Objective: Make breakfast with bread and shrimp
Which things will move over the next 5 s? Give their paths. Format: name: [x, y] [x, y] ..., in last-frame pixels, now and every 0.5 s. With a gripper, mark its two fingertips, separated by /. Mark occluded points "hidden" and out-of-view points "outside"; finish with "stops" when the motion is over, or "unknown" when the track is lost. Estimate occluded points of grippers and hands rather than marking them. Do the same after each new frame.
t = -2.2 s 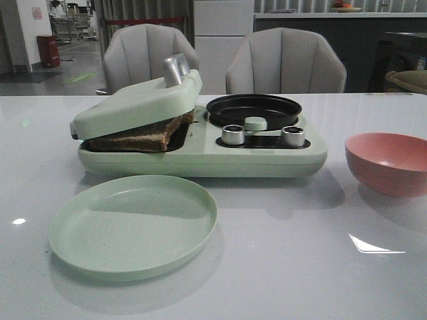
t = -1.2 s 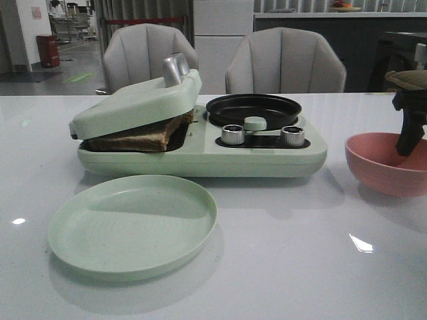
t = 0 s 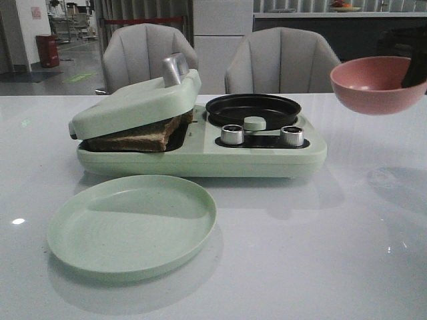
pink bowl: [379, 85] [292, 46] [275, 26] [259, 37] [258, 53] [257, 51] [272, 8] [286, 6] [352, 29] [397, 93] [391, 141]
shrimp pieces: hidden [295, 60] [268, 53] [255, 67] [260, 93] [264, 112] stops
robot's right gripper: [409, 88]/[422, 90] [317, 46]/[328, 47] [302, 25]/[314, 25] [284, 18]/[295, 15] [278, 44]/[287, 36] [270, 25]/[278, 15] outside [307, 0]/[318, 1] [403, 11]/[417, 13] outside outside

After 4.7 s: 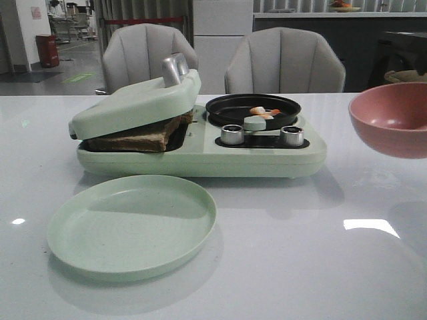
pink bowl: [402, 120] [386, 151] [387, 156] [389, 160] stops
robot's right gripper: outside outside [416, 161]/outside [421, 51]/outside outside outside outside stops

